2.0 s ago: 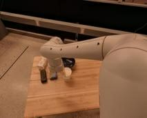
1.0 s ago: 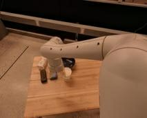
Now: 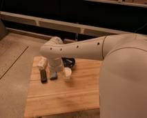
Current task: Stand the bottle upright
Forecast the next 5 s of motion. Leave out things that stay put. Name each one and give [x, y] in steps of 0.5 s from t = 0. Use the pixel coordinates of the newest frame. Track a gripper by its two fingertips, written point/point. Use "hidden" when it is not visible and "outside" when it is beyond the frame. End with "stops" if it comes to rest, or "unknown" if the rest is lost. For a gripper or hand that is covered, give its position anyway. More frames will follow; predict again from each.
robot's right gripper: [50, 78]/[65, 76] [51, 69]/[65, 68] [51, 59]/[64, 56] [51, 57]/[64, 53] [50, 52]/[61, 47] [49, 46]/[60, 43] [48, 43]/[58, 39] [44, 44]/[54, 41] [40, 49]/[50, 46] [43, 49]/[53, 47] [42, 52]/[52, 51]

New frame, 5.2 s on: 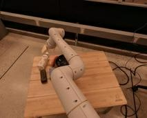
robot's right gripper: [42, 54]/[52, 52] [43, 56]/[52, 54] [43, 57]/[51, 53] [42, 58]/[51, 54] [40, 62]/[48, 59] [40, 64]/[48, 60] [41, 63]/[49, 60] [41, 63]/[49, 60] [39, 61]/[48, 57] [36, 59]/[45, 55] [35, 49]/[45, 49]

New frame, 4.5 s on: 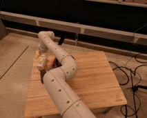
clear plastic bottle with white label: [42, 62] [42, 62] [42, 62] [42, 62] [42, 62] [42, 62] [43, 62] [43, 60] [43, 59] [43, 58] [42, 59]
robot's right gripper: [36, 59]/[45, 55] [35, 49]/[45, 49] [37, 51]/[47, 50] [40, 52]/[50, 50] [40, 56]/[50, 55] [41, 58]/[49, 57] [44, 59]/[45, 59] [43, 55]/[44, 55] [43, 54]/[43, 54] [42, 53]/[43, 53] [40, 54]/[41, 54]

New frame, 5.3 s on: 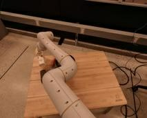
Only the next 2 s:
clear plastic bottle with white label: [41, 60] [41, 60] [42, 61] [44, 61] [46, 60]
robot's right gripper: [39, 54]/[40, 54] [38, 54]/[39, 54] [41, 56]/[41, 56] [42, 55]/[43, 55] [44, 52]/[45, 52]

